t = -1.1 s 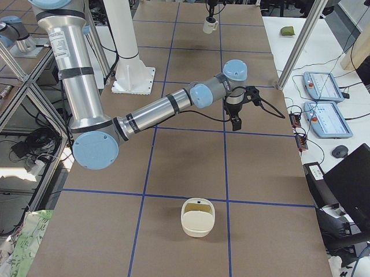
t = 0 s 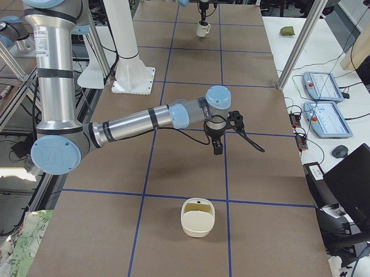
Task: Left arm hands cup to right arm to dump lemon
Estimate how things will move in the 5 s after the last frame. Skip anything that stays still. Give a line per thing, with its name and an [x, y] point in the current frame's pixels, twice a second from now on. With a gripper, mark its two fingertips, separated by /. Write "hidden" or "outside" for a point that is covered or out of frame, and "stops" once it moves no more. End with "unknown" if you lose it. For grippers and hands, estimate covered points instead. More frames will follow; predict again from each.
robot's left gripper: [203, 26]/[203, 27] [202, 27]/[202, 30] [204, 23]/[202, 28] [211, 11]/[208, 16] outside/[212, 0] outside outside outside stops
robot's right gripper: [211, 136]/[216, 153] [211, 136]/[216, 152] [210, 138]/[214, 155] [206, 148]/[210, 165] [196, 163]/[201, 182] [188, 171]/[191, 192] [186, 179]/[189, 200] [194, 174]/[198, 195] [196, 171]/[199, 192] [196, 171]/[198, 192] [193, 169]/[195, 190]

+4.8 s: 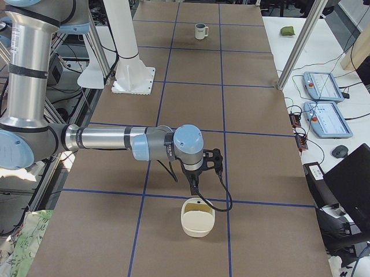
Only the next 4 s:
robot's right gripper: [194, 170]/[196, 191] [192, 169]/[193, 190] [192, 170]/[193, 191] [192, 171]/[193, 191] [191, 174]/[191, 195] stops

